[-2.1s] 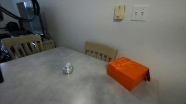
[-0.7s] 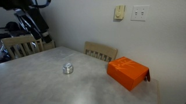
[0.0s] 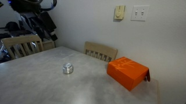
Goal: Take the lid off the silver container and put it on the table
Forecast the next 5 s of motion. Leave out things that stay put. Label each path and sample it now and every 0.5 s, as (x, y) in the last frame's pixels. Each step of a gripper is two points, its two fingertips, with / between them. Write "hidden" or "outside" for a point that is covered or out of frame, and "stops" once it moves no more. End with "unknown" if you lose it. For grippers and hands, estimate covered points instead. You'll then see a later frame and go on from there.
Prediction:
gripper: (55, 39)/(44, 38) (72, 33)/(60, 33) (74, 40)/(62, 39) (66, 45)/(55, 43) (59, 49)/(49, 48) (62, 58)/(55, 55) (66, 64)/(59, 60) (68, 65)/(61, 61) (69, 66)/(63, 62) (70, 66)/(64, 62) (70, 67)/(65, 63)

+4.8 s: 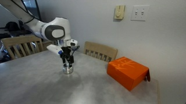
silver lid: (67, 65) (67, 65) (68, 64) (68, 51) (61, 49) (57, 52) (60, 60) (63, 63) (64, 63) (66, 63) (67, 62)
gripper: (70, 67)/(64, 63) (70, 66)/(66, 64) (71, 65)/(66, 62) (72, 51)/(66, 50) (62, 46)/(56, 44) (60, 53)/(54, 51) (63, 60)/(58, 59) (66, 63)/(61, 62) (67, 63)/(62, 61) (68, 63)/(64, 61) (69, 63)/(65, 61)

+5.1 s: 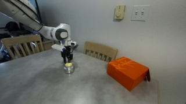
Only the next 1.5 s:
gripper: (69, 63)/(65, 61) (69, 63)/(65, 61) (69, 63)/(64, 60) (72, 55)/(65, 53)

